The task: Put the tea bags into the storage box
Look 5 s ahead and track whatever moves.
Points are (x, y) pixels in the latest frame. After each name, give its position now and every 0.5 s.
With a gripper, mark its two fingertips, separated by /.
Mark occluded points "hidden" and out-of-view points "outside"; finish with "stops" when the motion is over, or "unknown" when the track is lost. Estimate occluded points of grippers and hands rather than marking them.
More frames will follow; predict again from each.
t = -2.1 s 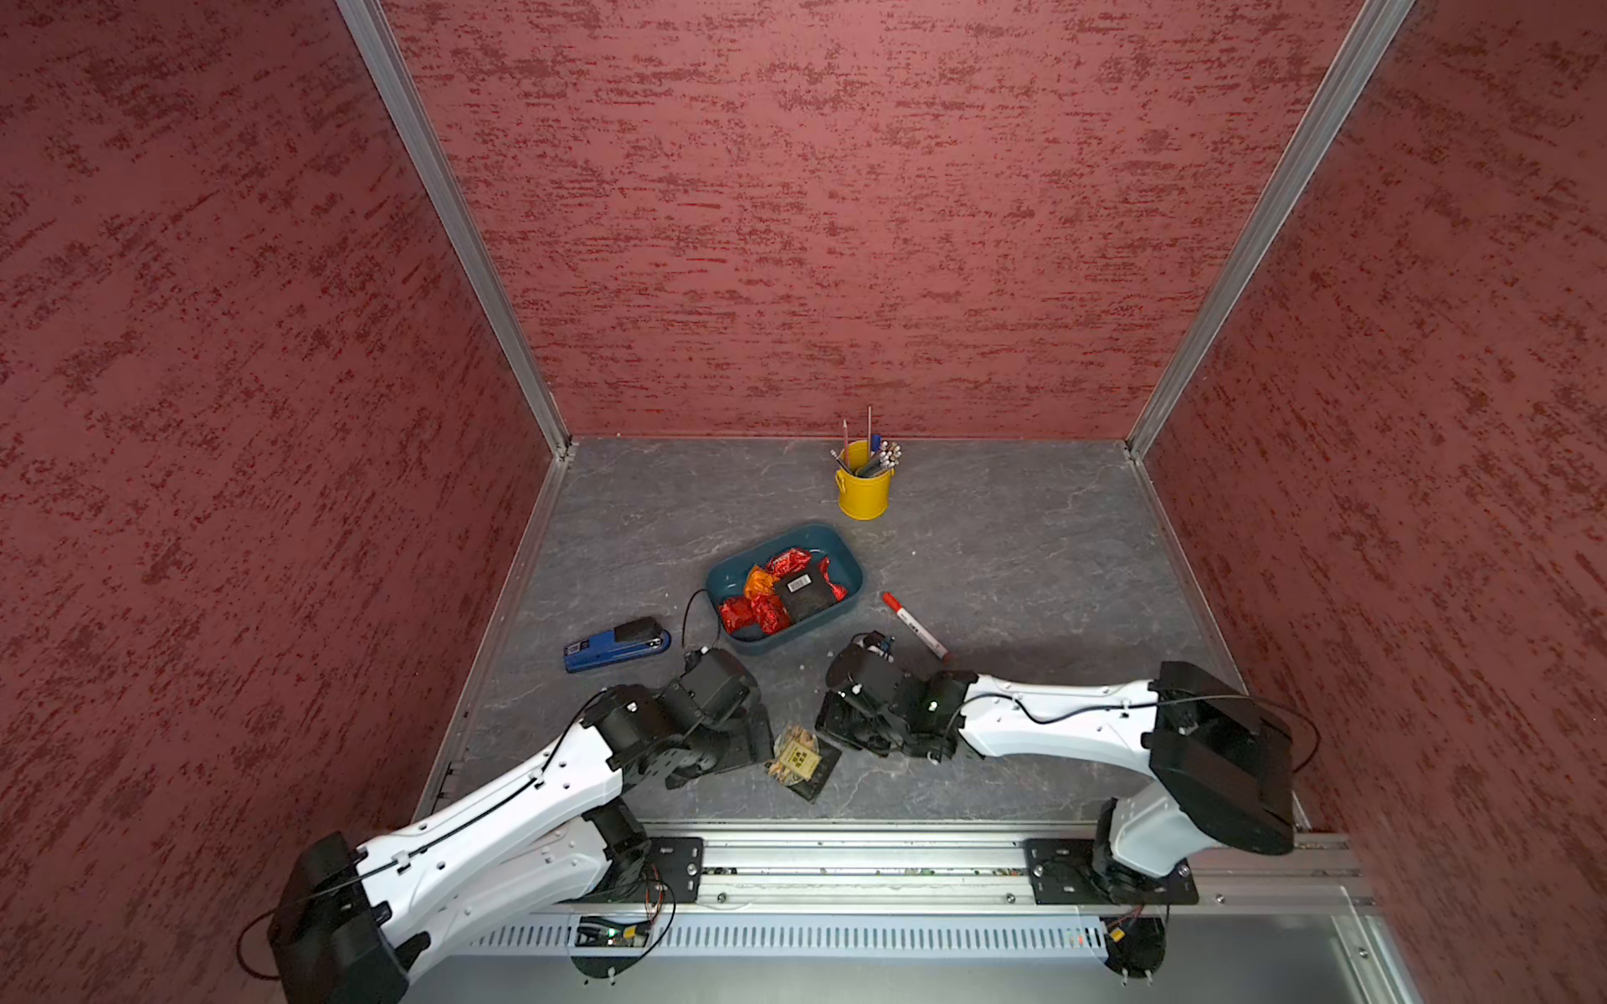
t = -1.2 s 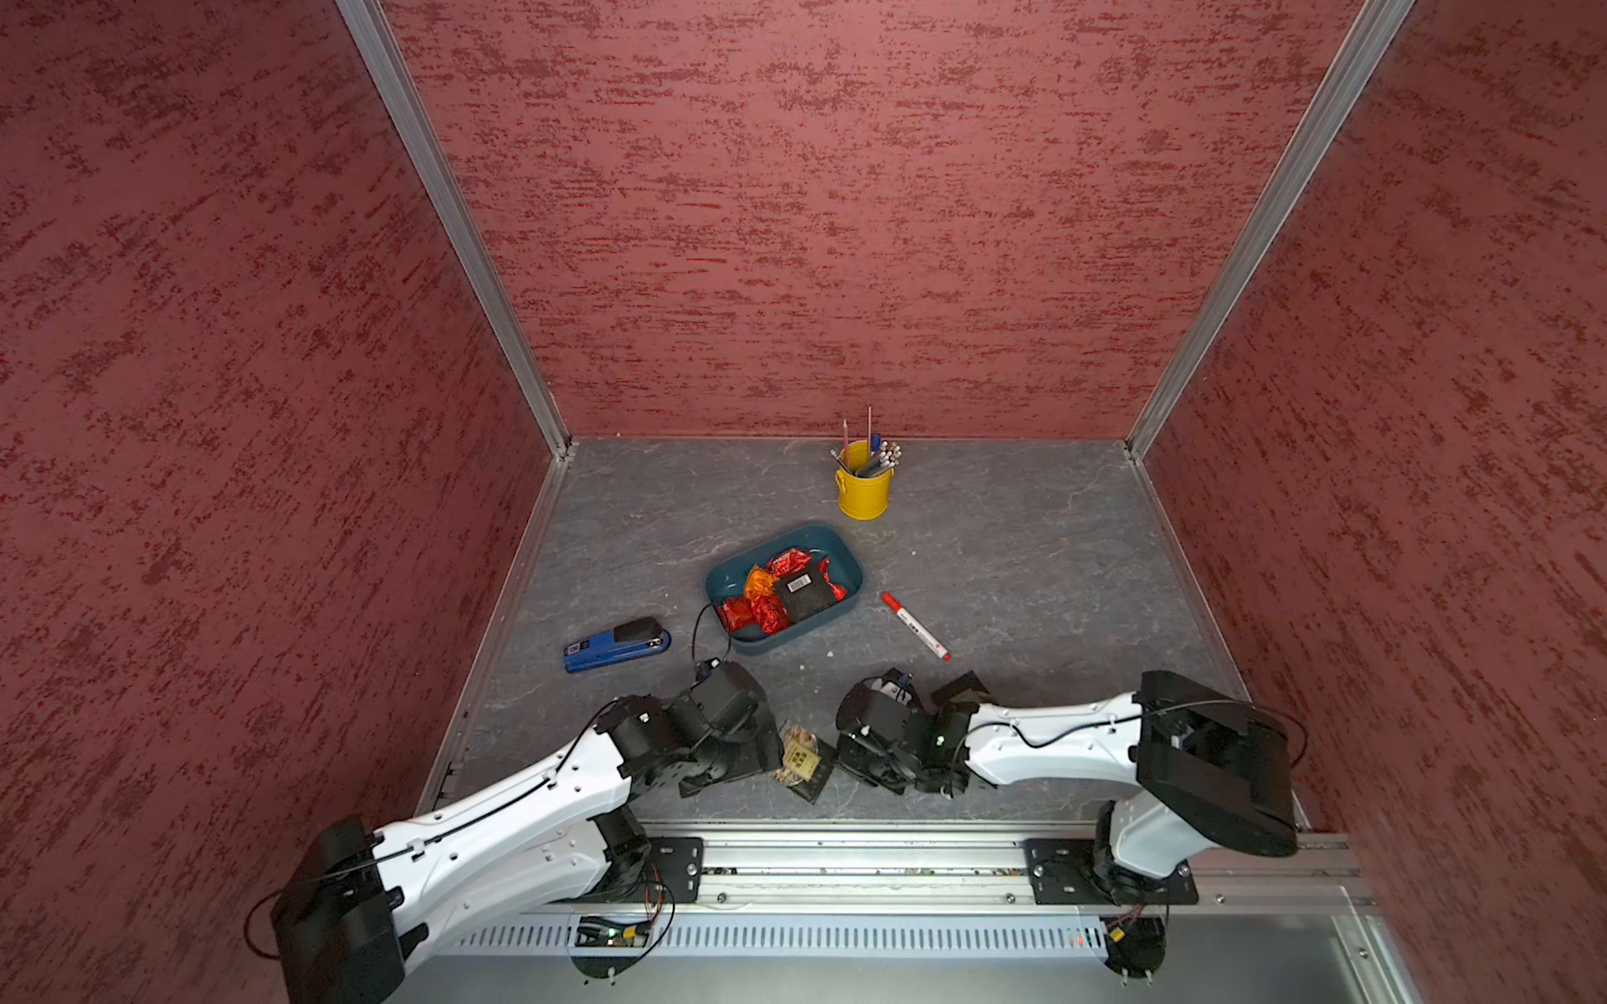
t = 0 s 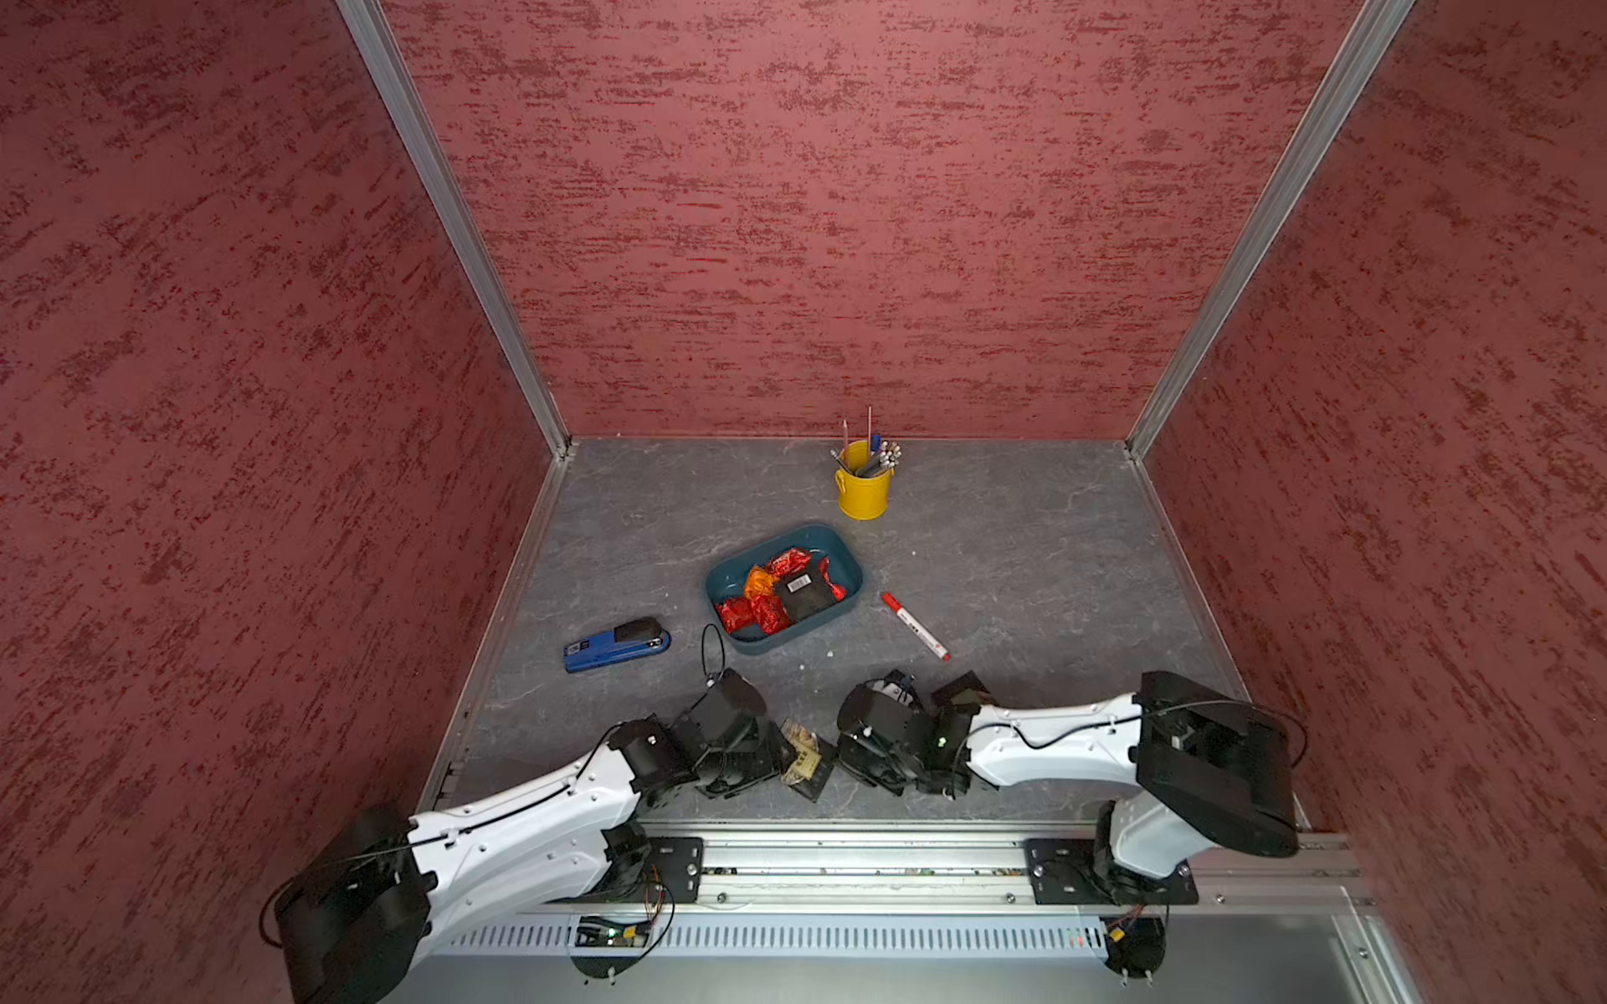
yellow and black tea bag: (806, 761) (803, 761) (797, 731) (788, 623) (778, 593) (778, 592) hidden hidden hidden (778, 592) (778, 592)
robot's left gripper: (765, 770)/(794, 758) (767, 772)/(777, 768) (775, 746)/(777, 745) (771, 606)/(773, 605) (757, 582)/(787, 568) (737, 574)/(789, 555) (788, 663)/(840, 652) (802, 658)/(851, 648) (820, 670)/(863, 661) (828, 685)/(867, 680) (849, 685)/(883, 682)
robot's right gripper: (838, 758)/(838, 759) (837, 758)/(838, 758) (849, 744)/(856, 748) (892, 650)/(934, 681) (934, 656)/(977, 690) (935, 680)/(970, 707) (922, 696)/(922, 696) (915, 703)/(916, 703) (905, 695)/(906, 696) stops

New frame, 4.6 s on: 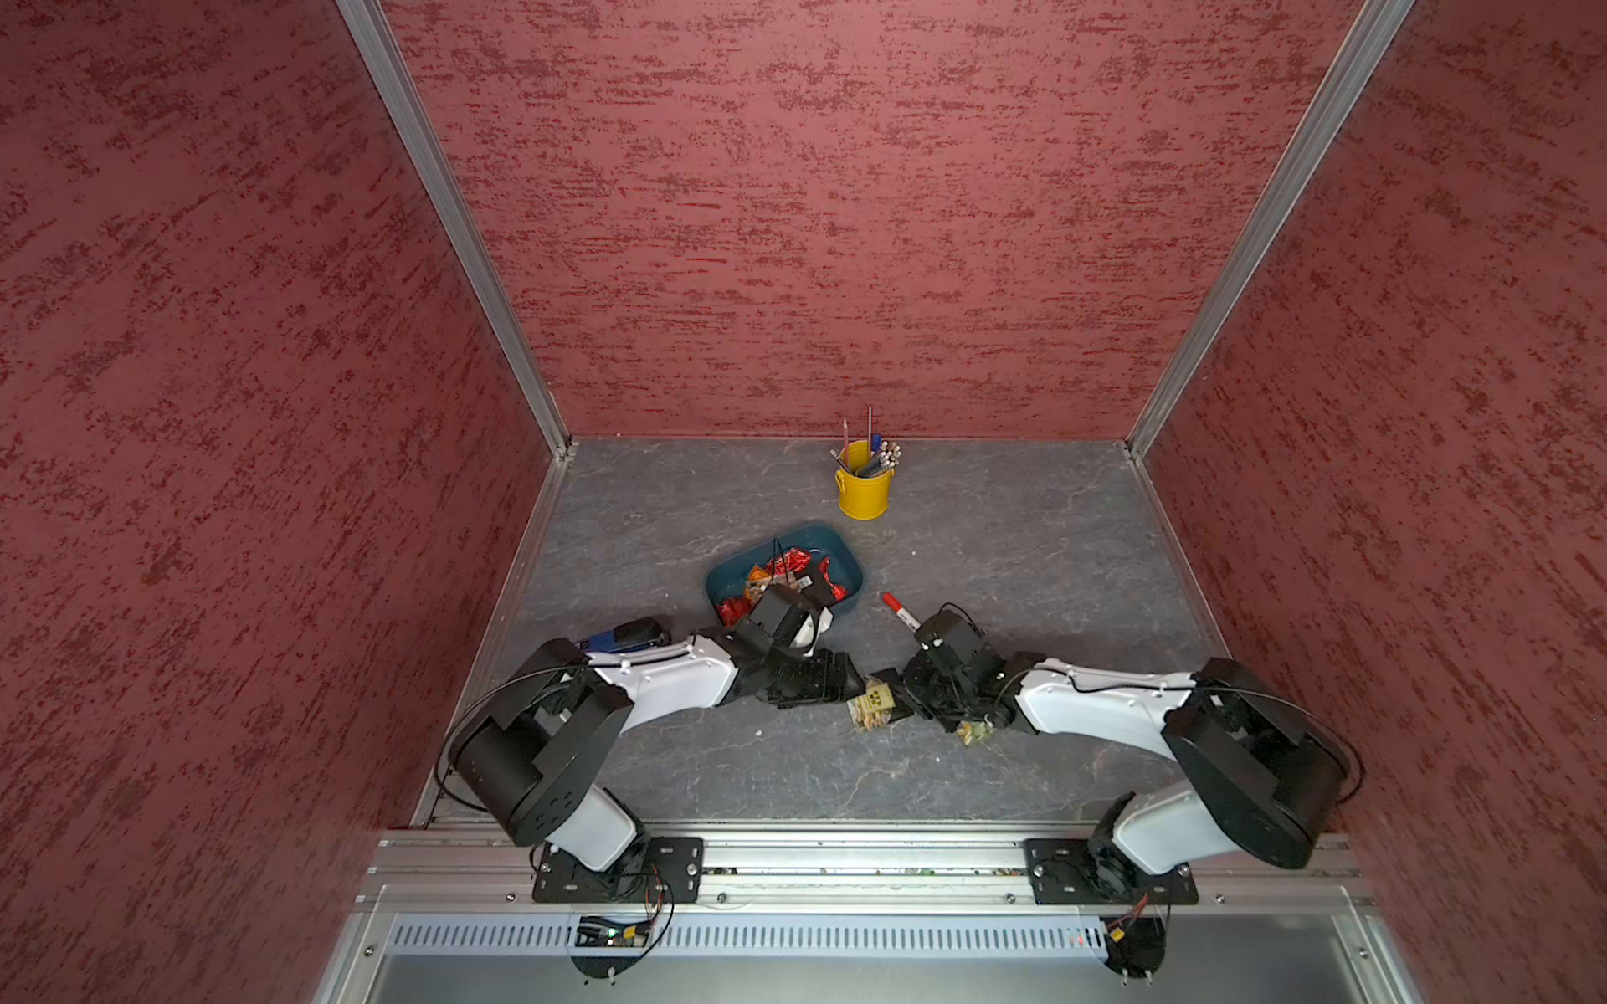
yellow and black tea bag: (881, 703) (881, 705) (881, 708) (884, 695) (816, 582) (783, 595) (783, 595) hidden (783, 595) stops
robot's left gripper: (825, 695)/(865, 691) (852, 684)/(885, 682) (854, 693)/(871, 692) (868, 679)/(870, 679) (802, 563)/(803, 563) (751, 578)/(795, 558) (751, 550)/(808, 538) (832, 644)/(890, 634) (874, 664)/(929, 655) (897, 677)/(946, 668) (918, 679)/(950, 671)
robot's right gripper: (900, 692)/(900, 693) (898, 692)/(899, 692) (900, 693)/(900, 694) (913, 691)/(914, 691) (921, 630)/(951, 652) (953, 651)/(988, 675) (999, 694)/(1016, 710) (1000, 712)/(1001, 712) stops

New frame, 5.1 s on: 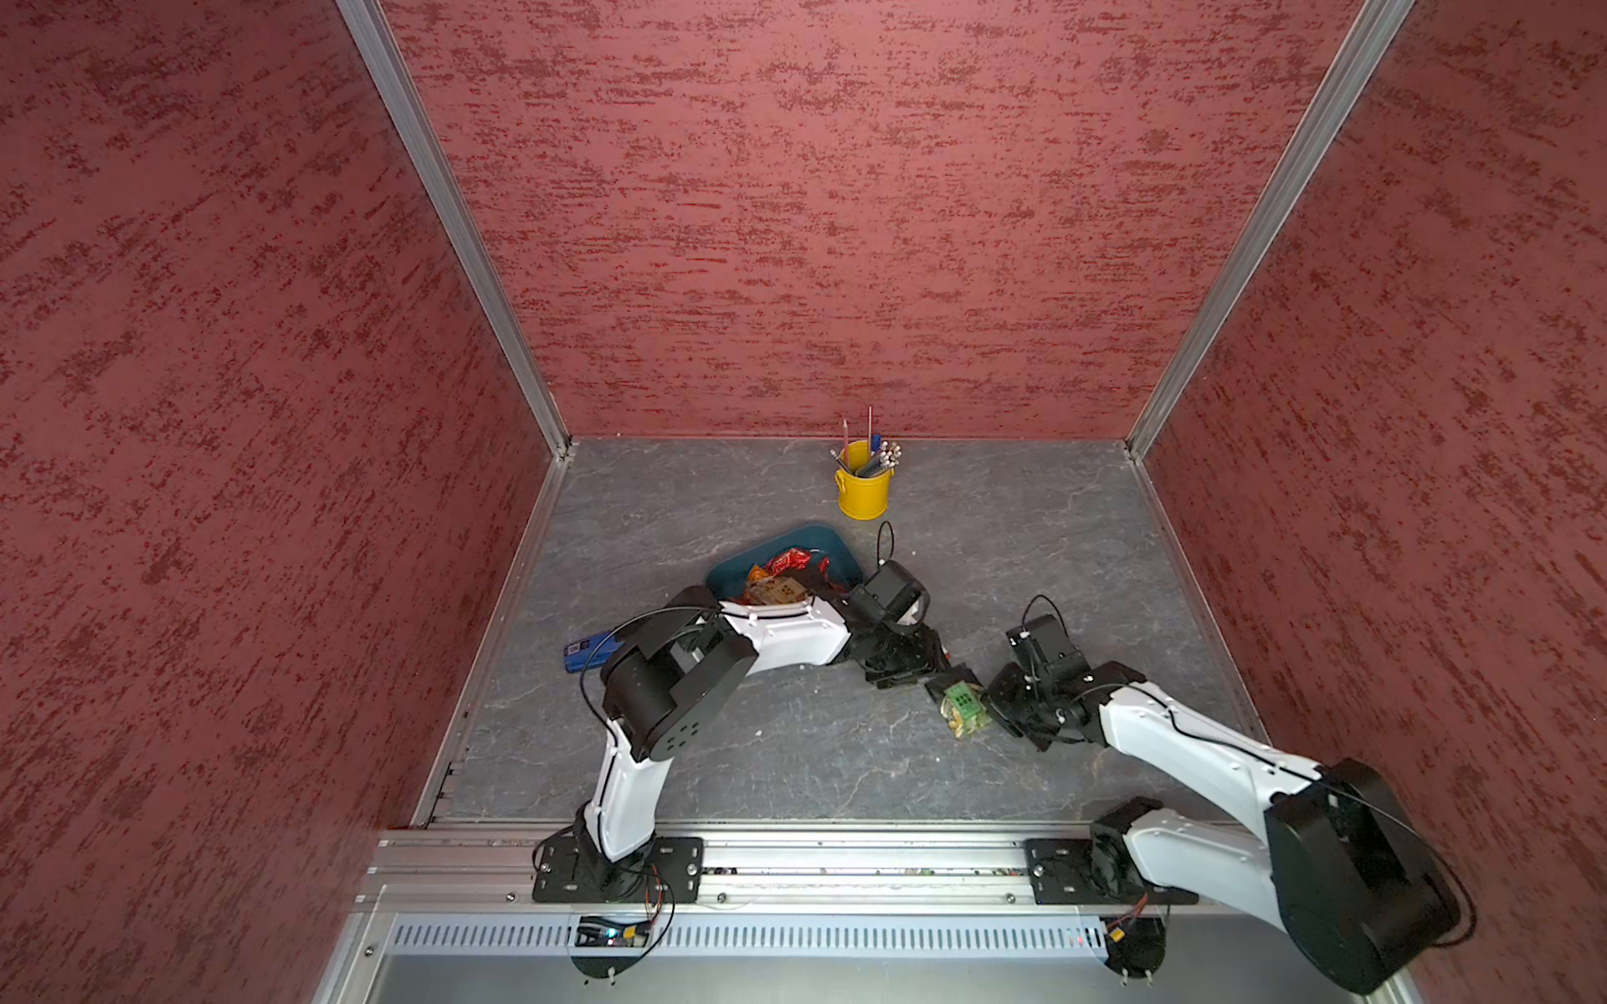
green and black tea bag: (959, 700) (961, 699) (963, 698) (907, 654) (811, 582) (797, 592) stops
robot's left gripper: (918, 680)/(951, 672) (930, 682)/(957, 673) (947, 682)/(954, 680) (944, 640)/(946, 639) (799, 565)/(800, 564) (743, 585)/(776, 547) (642, 558)/(689, 526) (605, 562)/(664, 546) (618, 591)/(677, 583) (627, 566)/(688, 563) (627, 558)/(688, 555)
robot's right gripper: (991, 711)/(992, 712) (987, 709)/(988, 709) (988, 710)/(989, 711) (1010, 662)/(1011, 662) (1008, 666)/(1008, 666) (1005, 658)/(1006, 659) (980, 624)/(1036, 657) (1015, 580)/(1080, 598) (1049, 577)/(1116, 597) (1038, 566)/(1102, 577) (1025, 573)/(1088, 576)

